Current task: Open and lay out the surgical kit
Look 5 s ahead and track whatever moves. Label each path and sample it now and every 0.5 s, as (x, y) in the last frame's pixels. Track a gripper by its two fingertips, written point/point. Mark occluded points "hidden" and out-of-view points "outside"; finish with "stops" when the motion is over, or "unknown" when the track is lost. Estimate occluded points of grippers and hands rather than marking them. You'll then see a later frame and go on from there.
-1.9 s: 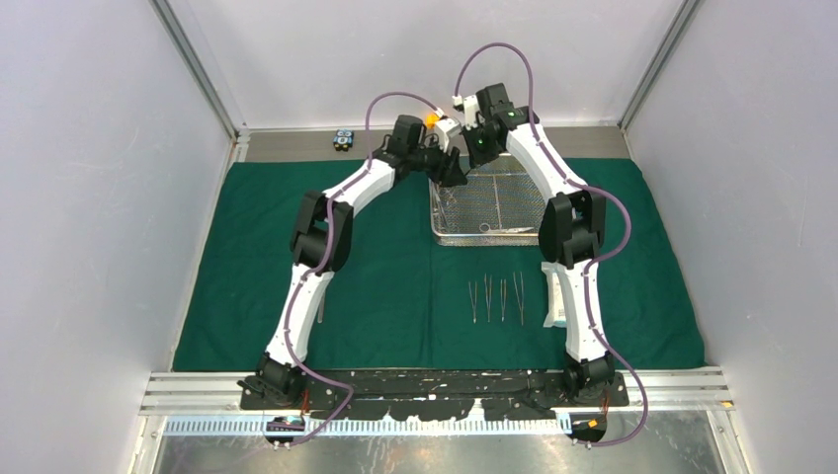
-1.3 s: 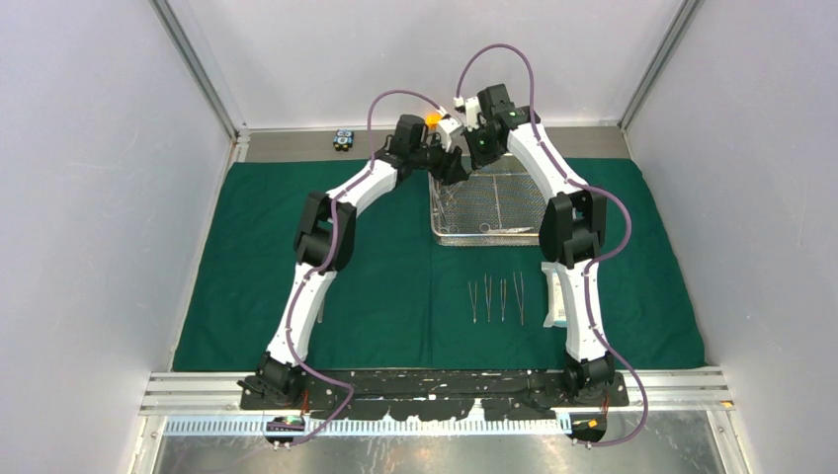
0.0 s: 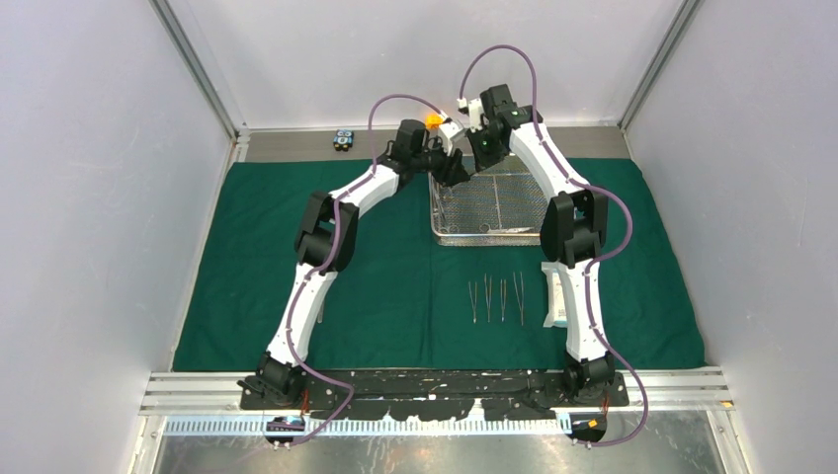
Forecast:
steel ring-handled forceps: (453, 183) (454, 182) (455, 180) (456, 179) (456, 177) (456, 177) (459, 172) (439, 194) (405, 238) (386, 268) (375, 285)
robot's left gripper: (465, 170)/(471, 178) (465, 172)/(472, 182) (462, 175)/(469, 187) (463, 170)/(469, 180) (466, 177)/(468, 181) (468, 179)/(469, 181) (471, 169)/(472, 171) (454, 148)/(456, 150) (407, 222)/(410, 223) (393, 274)/(397, 274) (376, 279)/(379, 279)
robot's right gripper: (478, 169)/(478, 169) (478, 170)/(478, 170) (476, 165)/(476, 165) (475, 165)/(475, 165) (474, 164)/(474, 164) (475, 162)/(476, 162) (489, 151)/(502, 149) (494, 136)/(508, 136) (492, 150)/(505, 150) (506, 177)/(520, 176) (510, 186)/(524, 185)

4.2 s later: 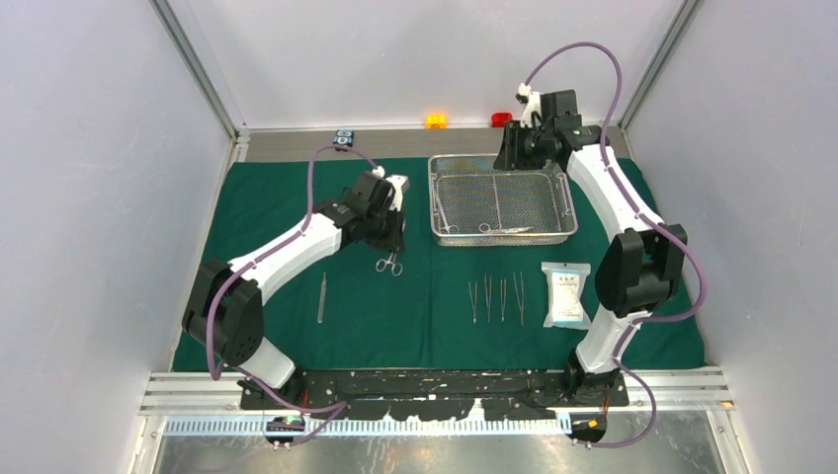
steel ring-handled forceps: (392, 257) (381, 276) (370, 289) (367, 297) (368, 298) (370, 299) (373, 299) stops
robot's left gripper: (399, 247)/(402, 248) (392, 275)/(395, 275) (373, 282)/(376, 282) (370, 292)/(373, 292) (371, 294)/(374, 294) (374, 296)/(378, 296) stops
robot's right gripper: (497, 166)/(511, 166) (509, 180)/(524, 179) stops

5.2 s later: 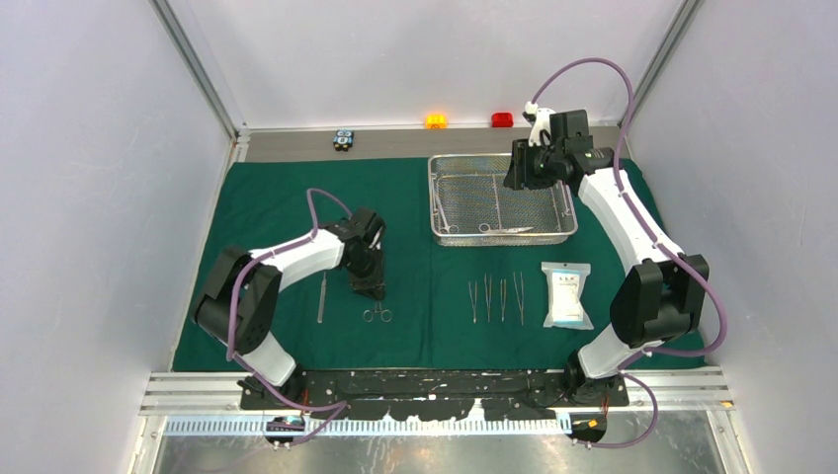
steel surgical scissors: (443, 213) (443, 213) (443, 213) (443, 213) (444, 213) (446, 213) (453, 212) (466, 210) stops
robot's left gripper: (374, 295)/(382, 294) (361, 270)/(396, 267) (369, 186)/(405, 197) (363, 182)/(398, 194) (355, 176)/(390, 183) stops
robot's right gripper: (506, 183)/(520, 182) (504, 181)/(518, 179) (466, 206)/(483, 198) (443, 216)/(459, 207) (440, 216)/(455, 207) (446, 215)/(457, 208) (460, 211)/(464, 209) (469, 207)/(469, 207) (469, 201)/(474, 199) (450, 191)/(460, 186) (452, 191)/(457, 189)

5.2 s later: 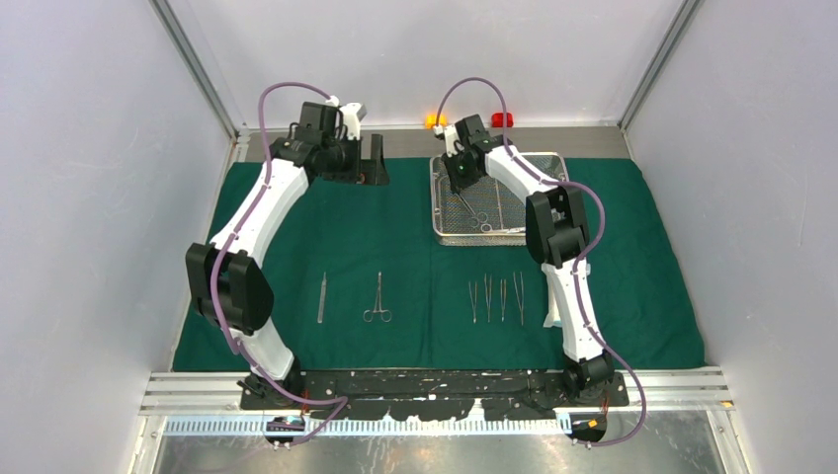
steel surgical scissors: (470, 210) (471, 210) (468, 210) (463, 215) (463, 215) (463, 215) (463, 214) (469, 210) (479, 206) (488, 202) (485, 198)
robot's left gripper: (354, 177)/(387, 179) (356, 181)/(384, 176) (363, 179)/(389, 172) (393, 180)/(417, 178) (386, 181)/(412, 183) (369, 177)/(396, 179) (366, 177)/(393, 178) (367, 177)/(394, 178) (372, 177)/(397, 176) stops
robot's right gripper: (454, 191)/(456, 189) (454, 190)/(456, 189) (455, 178)/(457, 176) (457, 175)/(458, 175) (454, 202)/(464, 196) (445, 204)/(456, 196) (448, 196)/(453, 192) (451, 191)/(452, 190) (459, 184)/(461, 183) (473, 175)/(475, 174) (471, 173)/(473, 173)

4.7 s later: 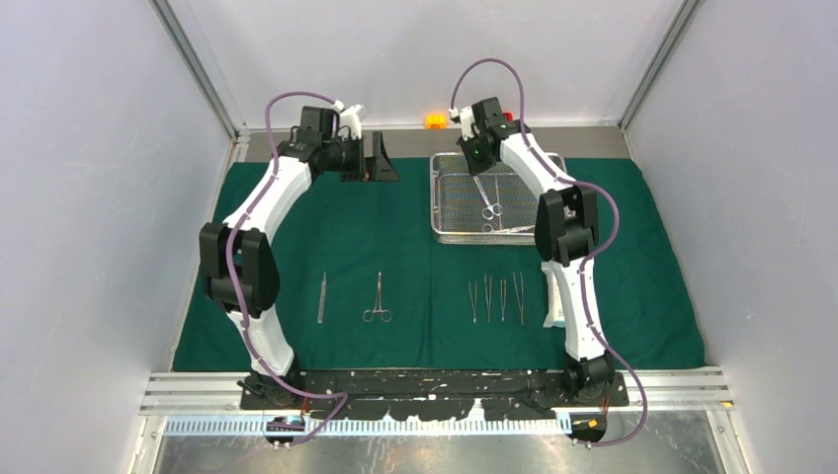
robot's left gripper: (373, 178)/(398, 177) (377, 178)/(401, 177) (379, 179)/(403, 178) (411, 178)/(434, 181) (453, 183)/(468, 186) (460, 181)/(474, 183) (456, 173)/(470, 179) (437, 167)/(451, 172) stops
robot's right gripper: (472, 172)/(474, 171) (470, 171)/(472, 170) (470, 166)/(472, 165) (470, 166)/(471, 166) (471, 166)/(471, 166) (475, 167)/(475, 167) (489, 194)/(500, 191) (476, 210)/(483, 206) (477, 218)/(484, 214) stops

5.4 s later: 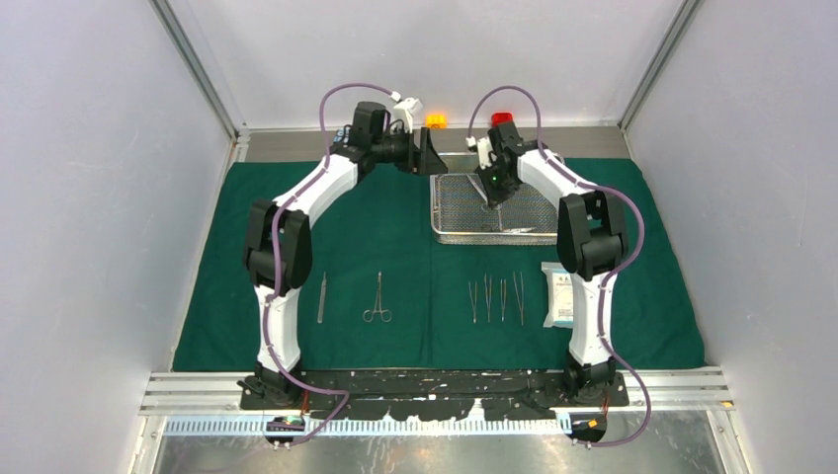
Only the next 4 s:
robot's left gripper: (432, 164)/(447, 168) (454, 173)/(467, 173) (459, 188)/(472, 185) (455, 187)/(467, 187) (454, 189)/(467, 189) (452, 188)/(465, 188) (458, 184)/(470, 184) (467, 193)/(480, 191) (478, 190)/(492, 188)
robot's right gripper: (491, 205)/(491, 205) (493, 200)/(493, 199) (485, 193)/(493, 190) (470, 185)/(482, 181) (466, 184)/(475, 180) (469, 182)/(474, 180) (474, 180)/(477, 179) (483, 169)/(485, 168) (483, 167)/(485, 166)

